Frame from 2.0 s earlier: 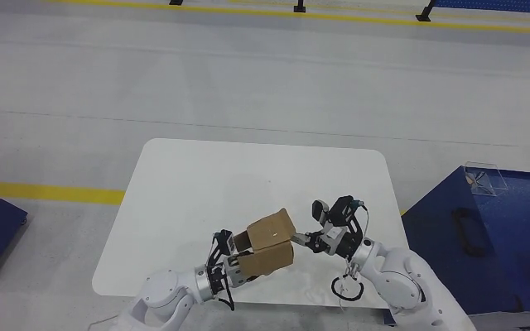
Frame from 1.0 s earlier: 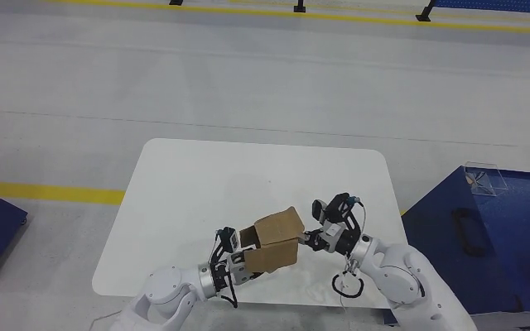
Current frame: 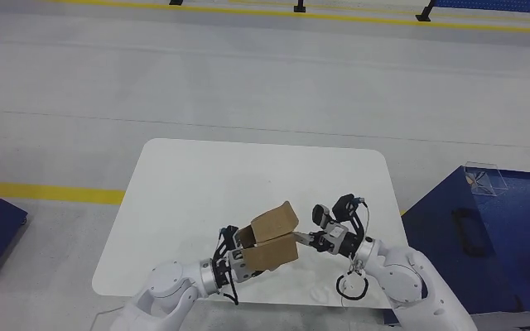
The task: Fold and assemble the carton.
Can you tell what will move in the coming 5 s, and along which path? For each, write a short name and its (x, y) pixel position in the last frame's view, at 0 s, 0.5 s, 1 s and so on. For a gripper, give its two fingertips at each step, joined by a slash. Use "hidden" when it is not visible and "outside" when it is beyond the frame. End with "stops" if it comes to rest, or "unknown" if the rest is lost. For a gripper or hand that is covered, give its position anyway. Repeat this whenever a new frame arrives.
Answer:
small brown cardboard carton: (269, 239) (271, 239) (270, 239) (273, 236) (266, 239) (261, 245) (263, 250) stops
robot's left gripper: (283, 250)/(283, 249) (284, 249)/(284, 248) (284, 249)/(284, 249) (284, 249)/(284, 248) (290, 257)/(289, 256) (264, 270)/(263, 270) (287, 268)/(271, 243) (290, 265)/(272, 214) (291, 268)/(276, 216) (254, 262)/(260, 213) (235, 286)/(256, 242)
robot's right gripper: (290, 237)/(313, 210) (290, 234)/(312, 208) (376, 187)/(393, 178) (377, 190)/(397, 180) (377, 190)/(397, 180) (377, 190)/(397, 180) (377, 190)/(397, 180) (377, 190)/(397, 180) (377, 190)/(397, 180) (333, 206)/(364, 192) (289, 229)/(323, 206)

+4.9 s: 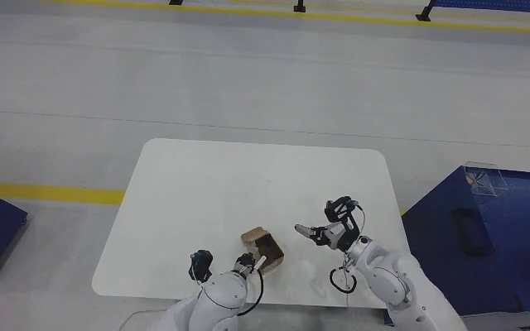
small brown cardboard carton: (263, 250) (263, 250) (263, 250) (263, 248) (263, 248) (262, 247) (260, 244) (258, 241) (256, 238) stops
robot's left gripper: (235, 289)/(256, 244) (225, 290)/(248, 246) (229, 289)/(256, 247) (229, 287)/(257, 248) (242, 271)/(259, 225) (239, 260)/(244, 213) (239, 260)/(244, 213) (239, 260)/(244, 213) (241, 256)/(242, 209) (247, 243)/(239, 203) (242, 257)/(219, 228)
robot's right gripper: (294, 228)/(327, 205) (275, 237)/(308, 211) (267, 245)/(299, 218) (267, 239)/(300, 213) (272, 231)/(304, 201) (281, 272)/(302, 229) (278, 244)/(308, 213) (270, 227)/(303, 201) (270, 214)/(306, 193) (270, 208)/(307, 189) (255, 225)/(291, 200)

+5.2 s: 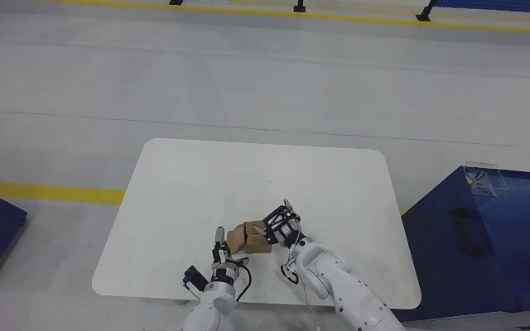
small brown cardboard carton: (252, 237) (249, 234) (245, 232) (246, 232) (251, 234) (254, 233) (255, 233) (254, 229) (256, 227) (261, 228) (264, 231)
robot's left gripper: (241, 256)/(219, 226) (238, 249)/(216, 220) (223, 239)/(202, 215) (221, 228)/(200, 207) (227, 242)/(210, 213) (233, 242)/(217, 212) (236, 234)/(219, 205) (237, 225)/(219, 198) (244, 219)/(223, 198) (245, 224)/(226, 205) (245, 226)/(227, 205)
robot's right gripper: (252, 229)/(287, 202) (251, 232)/(284, 204) (250, 232)/(284, 204) (250, 232)/(284, 204) (253, 229)/(287, 203) (261, 232)/(294, 204) (264, 232)/(297, 204) (263, 235)/(296, 206) (264, 235)/(297, 207) (270, 231)/(304, 204) (270, 234)/(302, 206)

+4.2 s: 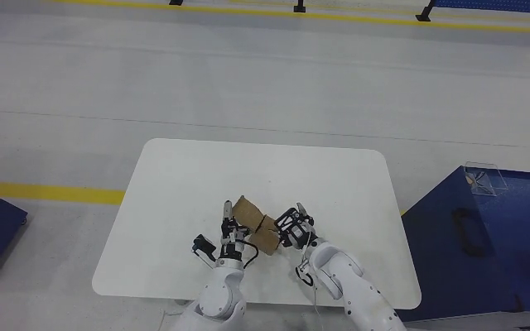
small brown cardboard carton: (258, 227) (262, 229) (266, 232) (269, 234) (270, 235) (274, 238) (273, 238) (273, 238) (273, 238) (270, 237) (266, 234)
robot's left gripper: (247, 222)/(227, 201) (243, 224)/(224, 206) (245, 227)/(227, 204) (250, 228)/(230, 204) (246, 221)/(236, 192) (252, 234)/(243, 207) (249, 241)/(236, 213) (256, 245)/(242, 216) (260, 250)/(244, 220) (254, 246)/(234, 220) (241, 234)/(221, 215)
robot's right gripper: (267, 233)/(301, 205) (270, 232)/(304, 205) (272, 237)/(303, 207) (303, 222)/(338, 198) (290, 228)/(323, 206) (292, 222)/(325, 201) (277, 236)/(308, 207) (274, 235)/(307, 207) stops

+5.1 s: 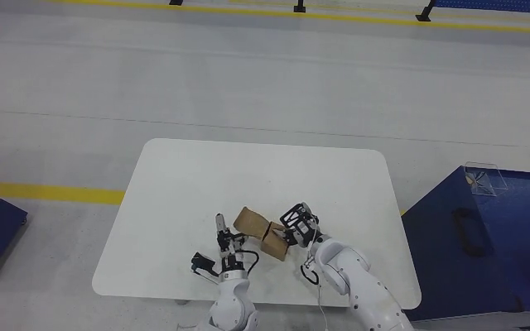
small brown cardboard carton: (265, 233) (276, 238) (287, 243) (298, 248) stops
robot's left gripper: (239, 230)/(218, 214) (255, 228)/(232, 214) (257, 230)/(240, 207) (267, 245)/(253, 220) (272, 250)/(267, 227) (284, 265)/(289, 245) (285, 262)/(292, 242) (286, 257)/(291, 243) stops
robot's right gripper: (272, 232)/(305, 205) (280, 223)/(315, 199) (299, 232)/(332, 208) (306, 217)/(342, 200) (302, 210)/(340, 194) (303, 222)/(340, 201) (303, 227)/(338, 203) (305, 226)/(342, 202) (300, 232)/(334, 206) stops

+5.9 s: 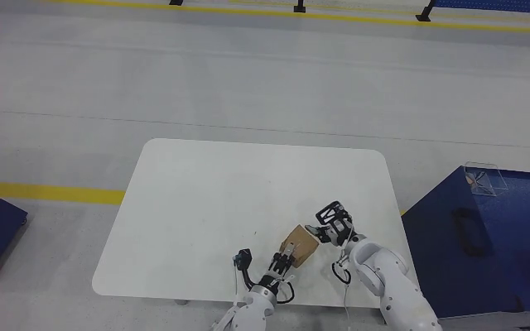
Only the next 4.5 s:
robot's left gripper: (285, 255)/(292, 243) (284, 255)/(291, 244) (286, 256)/(292, 244) (286, 255)/(293, 244) (286, 255)/(293, 243) (275, 242)/(296, 241) (276, 233)/(314, 256) (276, 232)/(312, 264) (279, 231)/(311, 263) (290, 232)/(308, 248)
robot's right gripper: (304, 228)/(338, 204) (303, 228)/(336, 205) (301, 232)/(333, 208) (304, 223)/(338, 202) (302, 230)/(335, 207) (307, 222)/(342, 202) (309, 219)/(344, 202) (309, 219)/(344, 202) (313, 217)/(348, 202) (338, 203)/(375, 198)

